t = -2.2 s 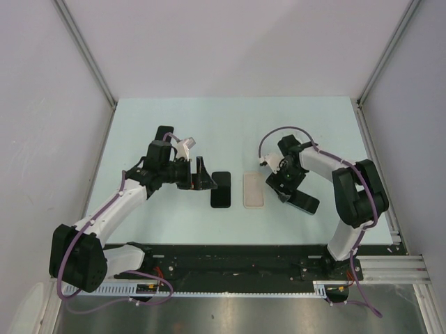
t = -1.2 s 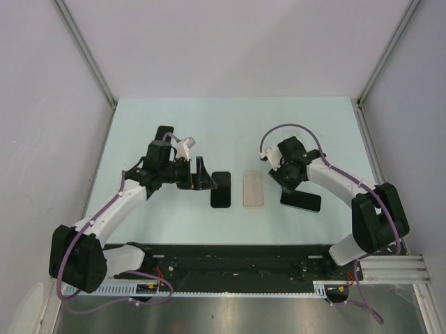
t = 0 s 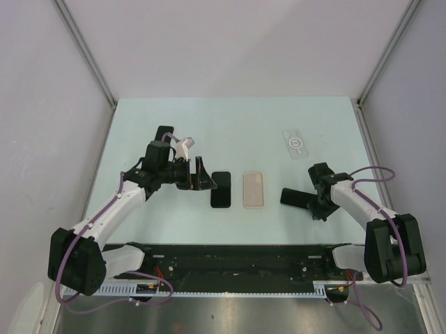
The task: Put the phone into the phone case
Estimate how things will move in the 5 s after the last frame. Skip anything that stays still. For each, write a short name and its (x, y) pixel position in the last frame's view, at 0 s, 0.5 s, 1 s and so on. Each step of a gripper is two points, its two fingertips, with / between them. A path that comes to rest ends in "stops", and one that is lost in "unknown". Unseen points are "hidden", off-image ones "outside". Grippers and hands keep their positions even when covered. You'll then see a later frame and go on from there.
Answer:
black phone: (300, 199) (300, 198) (299, 195) (299, 195) (299, 195) (299, 193) (296, 184) (293, 178) stops
robot's right gripper: (316, 218)/(316, 218) (320, 213)/(320, 213) (322, 188)/(322, 188) (319, 180)/(319, 180) (319, 203)/(319, 203) (316, 205)/(316, 205) (310, 187)/(310, 187) (302, 176)/(313, 182) (289, 165)/(307, 177) (288, 170)/(306, 181) (289, 170)/(306, 179)

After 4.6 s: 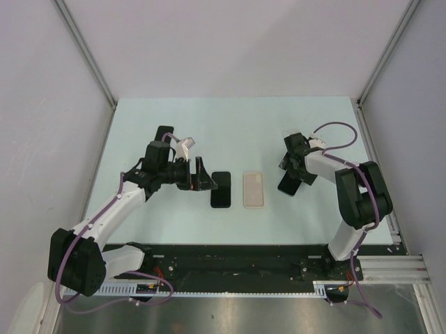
black phone: (292, 178) (292, 178) (292, 178) (285, 185) (277, 187) (265, 186) (253, 184) (254, 187) (256, 189) stops
robot's right gripper: (288, 169)/(306, 180) (288, 170)/(306, 179) (288, 171)/(303, 179) (279, 178)/(295, 183) (270, 183)/(286, 187) (258, 180)/(272, 184) (244, 174)/(259, 177) (244, 181)/(261, 183) (248, 182)/(264, 183) (246, 182)/(268, 184) (248, 183)/(271, 184)

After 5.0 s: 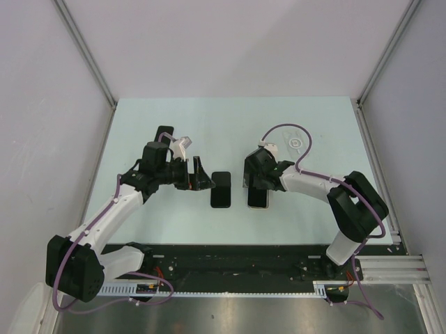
black phone: (258, 190) (259, 190) (259, 192) (256, 196) (254, 200) stops
pink phone case: (258, 191) (259, 191) (259, 192) (256, 197) (254, 200) stops
robot's left gripper: (199, 183)/(214, 184) (199, 183)/(214, 184) (199, 183)/(214, 184) (198, 183)/(214, 184) (216, 193)/(229, 195) (236, 193)/(247, 194) (241, 197)/(246, 197) (246, 197)/(247, 197) stops
robot's right gripper: (248, 183)/(270, 185) (248, 186)/(270, 187) (251, 188)/(268, 188) (244, 198)/(265, 198) (259, 189)/(280, 193) (269, 188)/(283, 194) (268, 194)/(281, 200) (261, 199)/(274, 205) (252, 194)/(265, 201) (255, 194)/(263, 201) (257, 198)/(260, 201)

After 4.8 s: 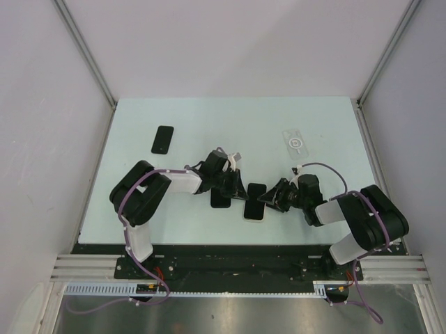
black phone: (255, 202) (254, 197) (252, 191) (254, 181) (249, 184) (249, 185) (249, 186) (248, 198) (247, 201) (246, 200) (244, 207)
pink phone case: (255, 202) (254, 197) (252, 192) (254, 181) (249, 185) (249, 186) (249, 187) (248, 199) (247, 201) (246, 201) (244, 208)
robot's left gripper: (247, 199)/(249, 199) (246, 200)/(248, 199) (234, 192)/(242, 190) (236, 193)/(239, 193) (240, 193)/(239, 192) (241, 195)/(241, 195) (238, 193)/(241, 193) (238, 188)/(239, 188) (238, 188)/(239, 188) (239, 189)/(240, 189) (240, 196)/(240, 196)
robot's right gripper: (258, 198)/(262, 201) (258, 199)/(258, 199) (256, 189)/(256, 190) (258, 178)/(258, 178) (253, 182)/(253, 183) (253, 182)/(253, 183) (253, 184)/(253, 184) (252, 198)/(252, 198) (251, 199)/(251, 199) (249, 197)/(249, 197) (252, 187)/(254, 187)

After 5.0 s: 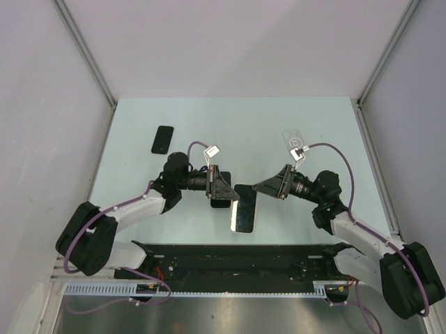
black phone: (244, 208) (243, 210) (244, 213) (244, 217) (244, 216) (243, 212) (241, 212) (242, 206) (244, 195) (241, 191) (243, 189)
pink phone case: (244, 209) (243, 210) (243, 213) (244, 217) (244, 216) (243, 212) (241, 212) (242, 207) (244, 195) (241, 192) (243, 189)
robot's left gripper: (240, 197)/(240, 197) (240, 199)/(240, 199) (240, 199)/(240, 199) (239, 196)/(241, 197) (240, 194)/(240, 194) (236, 189)/(236, 189) (235, 189)/(235, 189) (227, 188)/(236, 189) (207, 178)/(223, 183) (195, 181)/(214, 186) (193, 180)/(212, 184)
robot's right gripper: (253, 186)/(254, 186) (250, 187)/(252, 187) (251, 191)/(251, 191) (251, 196)/(251, 196) (250, 196)/(251, 196) (250, 203)/(251, 203) (249, 204)/(249, 204) (250, 202)/(250, 202) (252, 187)/(252, 187) (250, 185)/(250, 185) (252, 182)/(252, 182)

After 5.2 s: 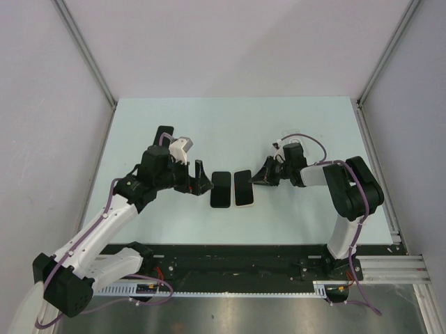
black phone: (162, 140) (162, 140) (162, 140) (162, 140) (162, 140) (162, 140) (162, 140) (162, 140) (164, 139) (168, 141) (180, 147)
robot's left gripper: (193, 180)/(212, 184) (192, 179)/(211, 184) (190, 178)/(209, 182) (188, 177)/(207, 180) (181, 171)/(202, 172) (153, 130)/(174, 124) (156, 148)/(176, 144) (151, 147)/(171, 145) (155, 146)/(172, 144) (162, 148)/(177, 146) (175, 157)/(190, 155)
robot's right gripper: (252, 181)/(252, 181) (258, 172)/(258, 172) (248, 173)/(248, 173) (238, 175)/(238, 175) (233, 165)/(249, 166) (254, 192)/(273, 187) (274, 199)/(293, 196) (273, 200)/(293, 197) (273, 200)/(293, 198) (271, 201)/(290, 199) (262, 193)/(282, 191)

